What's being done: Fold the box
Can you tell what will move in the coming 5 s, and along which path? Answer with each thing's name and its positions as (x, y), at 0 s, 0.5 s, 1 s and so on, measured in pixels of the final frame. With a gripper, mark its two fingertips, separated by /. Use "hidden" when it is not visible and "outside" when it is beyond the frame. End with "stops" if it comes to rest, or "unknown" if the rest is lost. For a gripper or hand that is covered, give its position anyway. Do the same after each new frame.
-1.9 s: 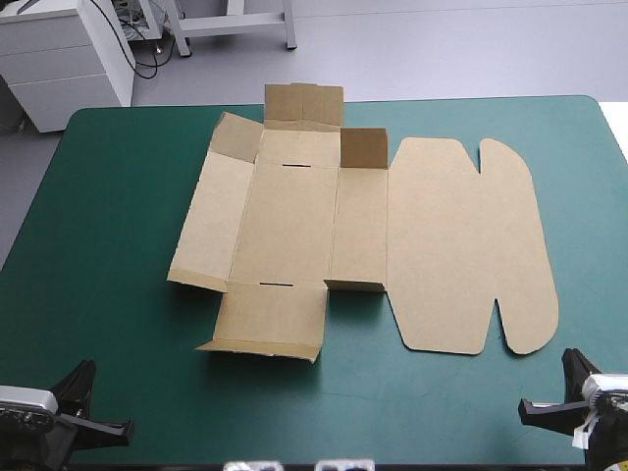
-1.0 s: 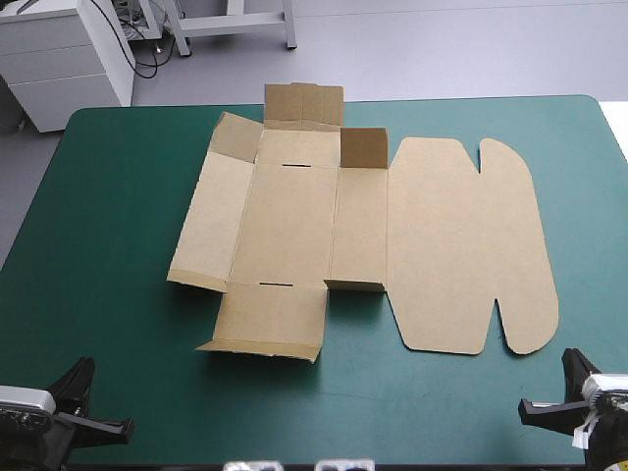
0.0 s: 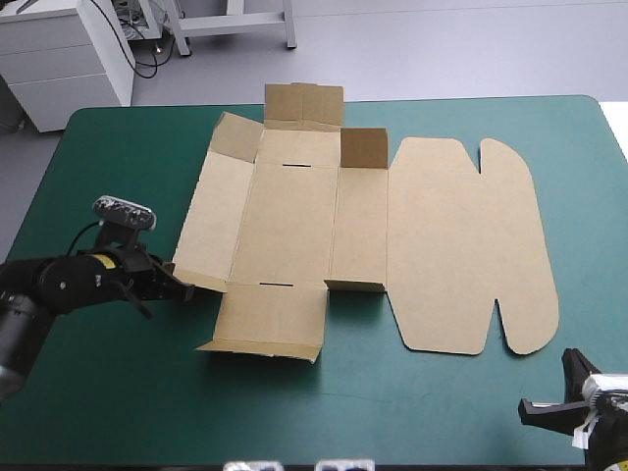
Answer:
brown cardboard box: (369, 232) (369, 232) (369, 232) (369, 232) (369, 232) (370, 232) (371, 232) (367, 238) (363, 245) (359, 256) (356, 283)
left gripper: (174, 266)/(193, 290) (164, 205)/(174, 222) (165, 233)/(176, 227) (166, 233)/(182, 224) (174, 235)/(192, 224) (194, 237)/(208, 230) (213, 240)/(223, 236) (221, 223)/(230, 220) (228, 203)/(236, 200) (239, 187)/(247, 185) (269, 183)/(274, 188)
right gripper: (520, 408)/(568, 349) (520, 408)/(568, 349) (520, 408)/(568, 349) (520, 408)/(568, 349) (520, 408)/(568, 349) (520, 408)/(568, 349) (520, 408)/(568, 349) (513, 393)/(555, 344) (505, 375)/(539, 337) (497, 359)/(525, 330) (492, 348)/(516, 325)

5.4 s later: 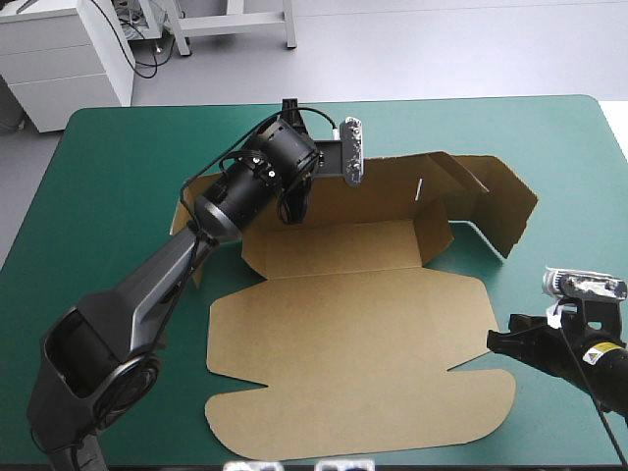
brown cardboard box: (354, 302) (349, 309) (336, 307) (333, 309) (332, 310) (332, 311) (333, 311) (327, 312) (323, 312) (315, 316) (312, 317)
left gripper: (290, 181)/(293, 190) (288, 171)/(288, 182) (280, 179)/(280, 190) (277, 178)/(277, 189) (276, 178)/(276, 188) stops
right gripper: (488, 339)/(510, 321) (488, 336)/(510, 318) (488, 331)/(510, 312) (493, 239)/(512, 228) (483, 196)/(500, 193) (466, 179)/(483, 183) (448, 162)/(465, 173) (451, 187)/(468, 198) (455, 200)/(471, 206) (448, 250)/(465, 259) (433, 257)/(448, 273)

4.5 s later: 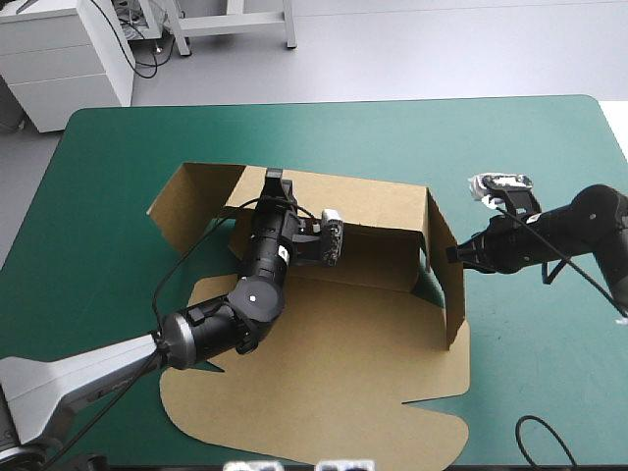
brown cardboard box: (314, 316) (312, 317) (311, 317) (310, 317) (309, 317) (311, 316) (315, 315) (316, 316) (319, 316) (325, 313) (330, 308)
left gripper: (275, 174)/(275, 184) (274, 173)/(274, 184) (274, 173)/(274, 184) (275, 173)/(275, 184) (274, 173)/(274, 184) (272, 173)/(272, 184) (271, 173)/(271, 184) (271, 172)/(271, 183) (272, 172)/(271, 207) (246, 185)/(247, 244) (207, 205)/(211, 280)
right gripper: (447, 253)/(464, 263) (431, 257)/(447, 273) (416, 270)/(435, 286) (399, 278)/(422, 295) (382, 261)/(401, 284) (383, 246)/(401, 266) (393, 234)/(413, 250) (403, 228)/(419, 240) (407, 227)/(418, 235) (407, 221)/(418, 227) (407, 212)/(417, 217)

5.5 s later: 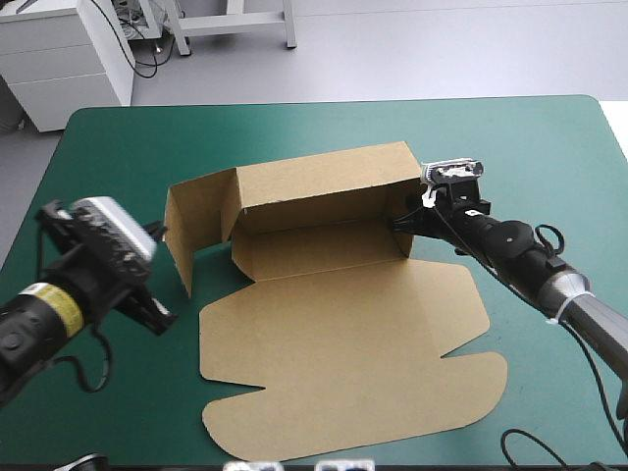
brown cardboard box: (337, 302) (335, 304) (334, 306) (333, 306) (334, 306) (335, 305) (347, 317) (365, 329) (354, 328) (353, 314) (353, 312)
left gripper: (165, 227)/(173, 320) (127, 233)/(145, 322) (164, 256)/(183, 337) (177, 259)/(190, 317) (129, 237)/(144, 262) (108, 226)/(123, 233) (111, 220)/(124, 226) (123, 220)/(136, 228) (132, 217)/(143, 227) stops
right gripper: (406, 202)/(416, 206) (405, 203)/(414, 207) (403, 204)/(413, 208) (402, 205)/(413, 209) (402, 205)/(413, 209) (405, 204)/(415, 208) (411, 207)/(422, 208) (424, 209)/(436, 209) (416, 210)/(428, 209) (403, 209)/(418, 207) (392, 186)/(434, 183)

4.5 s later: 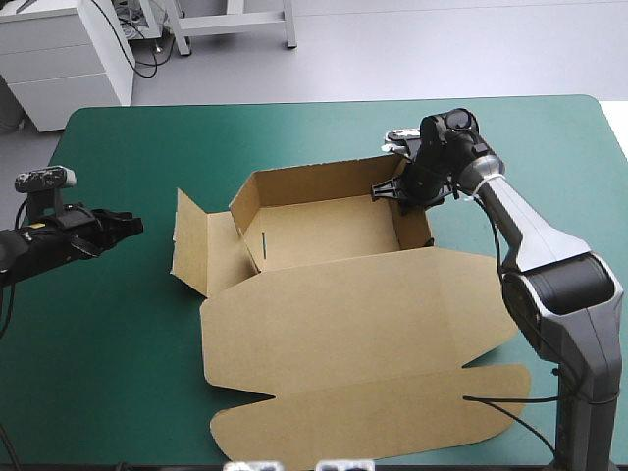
brown cardboard box: (353, 314) (353, 313) (353, 312) (353, 312) (353, 312) (357, 316) (391, 288) (374, 250) (343, 242) (353, 249) (352, 262)
left gripper: (132, 216)/(143, 226) (132, 217)/(143, 226) (133, 217)/(144, 227) (133, 217)/(144, 227) (132, 217)/(144, 227) (132, 218)/(144, 228) (132, 216)/(143, 223) (146, 215)/(151, 226) (175, 211)/(176, 224) (215, 192)/(216, 203) (215, 186)/(215, 195)
right gripper: (404, 211)/(417, 209) (393, 188)/(433, 185) (397, 198)/(447, 194) (403, 222)/(449, 218) (406, 233)/(437, 229) (415, 232)/(430, 229) (456, 201)/(465, 199) (472, 175)/(482, 176) (456, 165)/(466, 167) (438, 170)/(448, 171) (423, 175)/(433, 175)

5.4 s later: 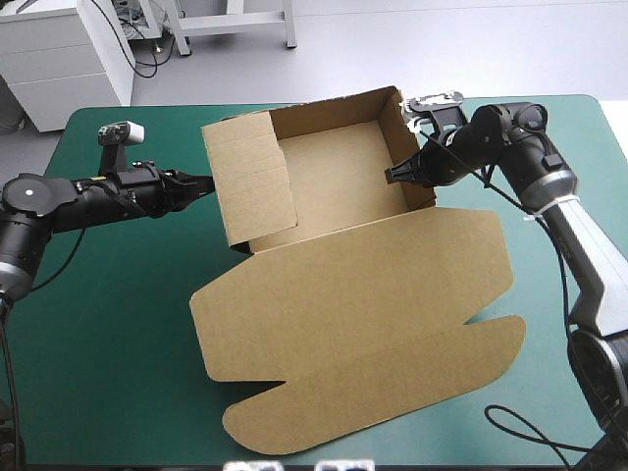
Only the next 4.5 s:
brown cardboard box: (350, 273) (350, 274) (353, 275) (358, 277) (363, 281) (354, 277) (349, 274) (346, 276) (343, 281) (339, 286)
left gripper: (215, 182)/(214, 187) (225, 174)/(226, 181) (245, 183)/(247, 191) (263, 193)/(265, 204) (267, 200)/(265, 217) (277, 208)/(263, 231) (276, 213)/(249, 239) (273, 216)/(246, 236) (270, 219)/(251, 230) (267, 221)/(256, 225)
right gripper: (410, 180)/(420, 179) (410, 180)/(420, 179) (411, 182)/(421, 181) (412, 183)/(422, 182) (409, 184)/(419, 182) (400, 183)/(410, 181) (399, 183)/(409, 181) (402, 189)/(412, 187) (406, 199)/(416, 198) (411, 210)/(420, 209)

